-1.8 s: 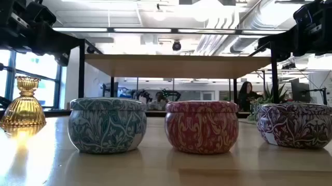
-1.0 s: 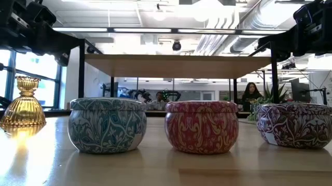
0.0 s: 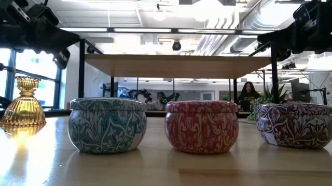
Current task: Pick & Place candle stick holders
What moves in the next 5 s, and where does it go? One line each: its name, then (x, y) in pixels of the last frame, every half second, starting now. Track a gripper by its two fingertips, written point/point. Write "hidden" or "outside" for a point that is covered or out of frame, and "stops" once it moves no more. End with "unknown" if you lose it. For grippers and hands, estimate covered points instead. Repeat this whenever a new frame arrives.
robot's left gripper: (83, 34)/(83, 34) (88, 38)/(87, 38) (93, 41)/(90, 30) outside (75, 5)/outside (43, 47)/(33, 35) (43, 60)/(35, 50) (44, 60)/(35, 51) (43, 60)/(33, 49) (42, 60)/(32, 45) (38, 61)/(38, 45)
robot's right gripper: (257, 38)/(257, 38) (256, 38)/(255, 40) (256, 37)/(254, 42) (255, 40)/(254, 45) (254, 41)/(253, 47) (254, 42)/(254, 47) (254, 47)/(253, 52) stops

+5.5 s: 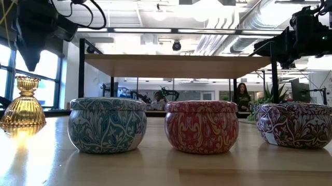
robot's left gripper: (36, 66)/(37, 58) (37, 75)/(22, 67) (41, 76)/(28, 70) (42, 76)/(30, 71) (33, 83)/(20, 80) (38, 83)/(26, 81) (42, 83)/(31, 81) (29, 93)/(18, 92) (30, 93)/(22, 92) (35, 94)/(27, 92) (38, 94)/(31, 93)

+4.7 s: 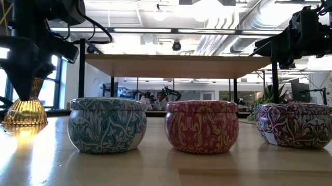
gold ribbed glass candlestick holder: (26, 102) (26, 102) (22, 75) (17, 48) (35, 31) (68, 20) (101, 9) (118, 16) (126, 33) (127, 45) (124, 47)
robot's left gripper: (38, 94)/(31, 93) (37, 93)/(31, 92) (35, 91)/(29, 89) (20, 49)/(12, 43) outside outside outside (124, 11)/(121, 7) (129, 31)/(129, 27) (130, 44)/(130, 40) (128, 47)/(127, 42)

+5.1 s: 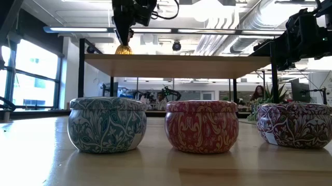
robot's left gripper: (127, 48)/(127, 43) (125, 54)/(125, 50) (125, 55)/(125, 45) (126, 55)/(125, 47) (134, 38)/(135, 29) outside outside outside outside outside outside
robot's right gripper: (253, 51)/(251, 56) (253, 51)/(251, 56) (253, 52)/(251, 56) (253, 52)/(251, 57) (253, 52)/(251, 57) (253, 51)/(251, 56) (258, 39)/(253, 43) (266, 18)/(258, 24) stops

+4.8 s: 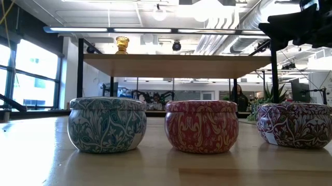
teal floral candle tin: (107, 125) (107, 125) (107, 125) (107, 125) (107, 125) (111, 126) (113, 127) (114, 128) (115, 128) (118, 128) (121, 128)
robot's left gripper: outside (120, 15)/outside (122, 41)/(113, 6) (122, 53)/(114, 25) (115, 77)/(102, 59) (114, 93)/(99, 80) (115, 96)/(102, 81) (110, 97)/(100, 81) (111, 98)/(101, 82) (121, 96)/(114, 85) (121, 99)/(114, 90)

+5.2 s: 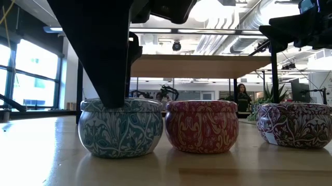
teal floral candle tin: (121, 128) (130, 128) (135, 128) (141, 129) (150, 129) (161, 130) (165, 130) (174, 131) (186, 133) (195, 133) (197, 132)
red and yellow patterned candle tin: (202, 127) (207, 127) (211, 127) (216, 127) (222, 127) (227, 127) (228, 127) (231, 126) (234, 126) (237, 126) (238, 126)
robot's left gripper: (122, 99)/(115, 90) (127, 104)/(120, 96) (128, 104)/(121, 97) (135, 117)/(130, 115) (138, 118)/(132, 114) (145, 117)/(145, 110) (145, 117)/(142, 108) (144, 118)/(139, 109) (151, 131)/(148, 129) (161, 129)/(157, 125) (190, 114)/(195, 104)

